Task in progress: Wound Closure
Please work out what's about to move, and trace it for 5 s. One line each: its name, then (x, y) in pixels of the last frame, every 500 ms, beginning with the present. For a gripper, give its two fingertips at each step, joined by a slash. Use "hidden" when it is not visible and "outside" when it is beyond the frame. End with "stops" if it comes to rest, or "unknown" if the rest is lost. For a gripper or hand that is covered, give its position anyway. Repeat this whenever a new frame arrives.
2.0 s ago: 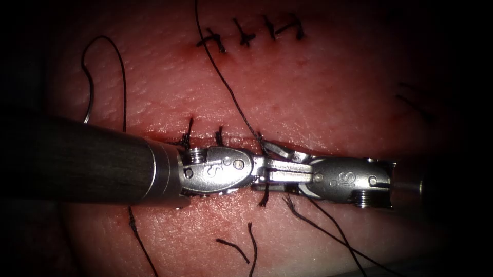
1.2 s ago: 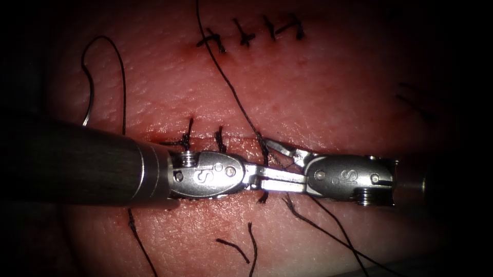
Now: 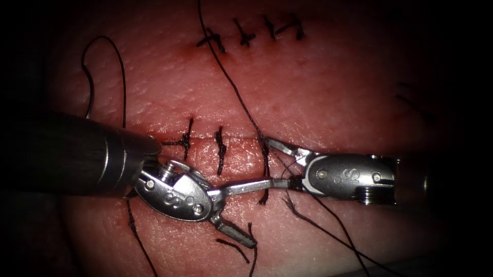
knotted black suture offcut: (265, 185) (266, 185) (265, 184) (263, 183) (263, 183) (262, 183) (262, 184) (260, 186) (259, 189) (257, 207) (293, 239)
long black suture thread: (261, 139) (261, 139) (260, 139) (255, 141) (244, 145) (237, 146) (238, 146) (247, 144) (260, 141) (302, 138) (333, 137)
left gripper: (272, 183)/(255, 245) (282, 184)/(267, 235) (276, 194)/(269, 215) (277, 200)/(274, 208) (278, 200)/(275, 209) (279, 200)/(276, 209) (280, 201)/(277, 210) (279, 202)/(276, 212) (277, 206)/(273, 215) (275, 225)/(271, 235) (311, 257)/(307, 268)
right gripper: (267, 141)/(261, 183) (267, 141)/(261, 184) (265, 144)/(258, 188) (254, 149)/(252, 192) (238, 149)/(240, 190) (227, 145)/(229, 186) (221, 143)/(223, 182) (218, 147)/(220, 177) (220, 158)/(218, 170) (265, 143)/(256, 189) (317, 134)/(301, 179)

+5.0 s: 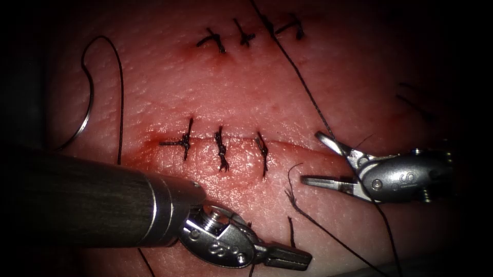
knotted black suture offcut: (293, 239) (304, 259) (301, 257) (293, 255) (295, 264) (302, 276) hidden hidden hidden (246, 275) (260, 244)
long black suture thread: (333, 137) (325, 138) (318, 138) (315, 138) (317, 138) (321, 138) (317, 138) (318, 138) (293, 138) (296, 138) (301, 138)
curved needle with black thread: (103, 135) (104, 135) (104, 135) (101, 135) (102, 135) (102, 135) (102, 135) (88, 135) (78, 134) stops
slightly bent suture scrap: (253, 250) (253, 250) (246, 243) (235, 237) (240, 237) (251, 241) (275, 255) (236, 241) (237, 237) stops
left gripper: (311, 257)/(307, 268) (317, 271)/(311, 274) (305, 249)/(297, 272) (282, 221)/(277, 264) (281, 218)/(278, 268) (295, 220)/(286, 276) (308, 261)/(297, 276) (263, 274)/(248, 276) (223, 262)/(211, 276) (239, 198)/(228, 276) (252, 168)/(244, 241)
right gripper: (317, 134)/(301, 179) (323, 134)/(308, 178) (323, 134)/(307, 178) (321, 135)/(306, 178) (322, 135)/(305, 178) (325, 135)/(309, 179) (321, 136)/(305, 179) (320, 137)/(303, 179) (310, 132)/(293, 176) (321, 136)/(304, 179) (338, 140)/(322, 183)

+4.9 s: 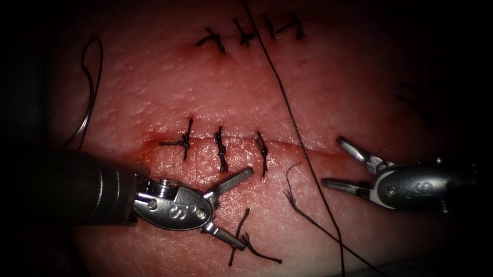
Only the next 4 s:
knotted black suture offcut: (260, 250) (257, 220) (246, 217) stops
long black suture thread: (300, 138) (304, 138) (311, 138) (317, 138) stops
left gripper: (252, 171)/(244, 247) (251, 157)/(241, 215) (250, 174)/(216, 219) (204, 162)/(183, 224) (172, 157)/(165, 234) (141, 146)/(149, 243) (103, 132)/(118, 233) (83, 116)/(101, 211) (68, 99)/(88, 185)
right gripper: (338, 140)/(322, 182) (337, 141)/(320, 184) (333, 142)/(317, 185) (349, 135)/(333, 179) (367, 125)/(351, 172) (352, 124)/(334, 174) (306, 129)/(287, 181) (291, 131)/(273, 183) (286, 133)/(268, 184)

